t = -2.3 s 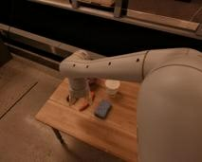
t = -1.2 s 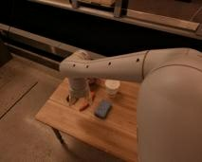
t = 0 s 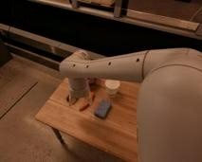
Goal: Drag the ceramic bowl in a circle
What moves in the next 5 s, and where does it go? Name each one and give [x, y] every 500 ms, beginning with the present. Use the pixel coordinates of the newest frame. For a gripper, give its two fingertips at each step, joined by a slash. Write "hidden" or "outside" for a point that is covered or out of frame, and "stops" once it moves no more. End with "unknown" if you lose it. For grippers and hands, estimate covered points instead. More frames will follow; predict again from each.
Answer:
robot's right gripper: [72, 105]/[92, 103] [72, 105]/[92, 103] [74, 97]/[93, 98] [76, 88]/[94, 89] [84, 76]/[101, 80] [86, 74]/[102, 79] [87, 67]/[103, 73] [84, 65]/[99, 72] [88, 71]/[103, 77] [86, 73]/[100, 81] [89, 76]/[102, 84]

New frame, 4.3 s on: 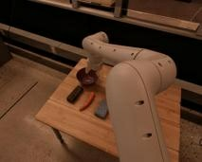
dark purple ceramic bowl: [87, 77] [87, 77] [87, 77] [83, 75] [80, 74] [78, 76] [83, 76] [90, 75] [86, 71] [78, 70] [75, 74]
robot's right gripper: [88, 74]/[102, 80] [87, 74]/[100, 82] [92, 78]/[101, 83] [93, 79]/[94, 79] [90, 77]/[91, 78] [89, 77]/[90, 78] [95, 79]/[97, 79] [99, 76]/[100, 76] [93, 72]/[94, 72] [85, 71]/[86, 71] [84, 74]/[85, 75]

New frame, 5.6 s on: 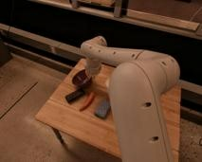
dark purple ceramic bowl: [82, 79] [92, 80] [96, 76] [91, 74] [81, 73] [75, 75] [77, 77] [84, 80] [92, 80] [96, 76] [92, 72]
robot's right gripper: [93, 80]/[94, 80] [103, 80]/[104, 80] [105, 75]/[106, 76] [99, 74]/[100, 74] [90, 72]/[91, 73] [83, 76]/[84, 77] [88, 80]/[89, 81] [95, 83]/[96, 83] [104, 82]/[105, 82] [107, 77]/[108, 77] [99, 71]/[100, 72]

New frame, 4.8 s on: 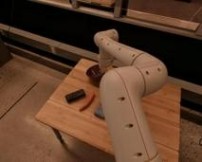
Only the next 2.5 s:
dark purple ceramic bowl: [96, 74] [85, 70] [76, 69] [75, 71] [79, 74] [82, 76]
robot's right gripper: [103, 73]/[104, 74] [91, 69]/[92, 69] [83, 68]/[84, 69] [83, 74]/[84, 75] [88, 79]/[89, 79] [91, 78]/[96, 80]

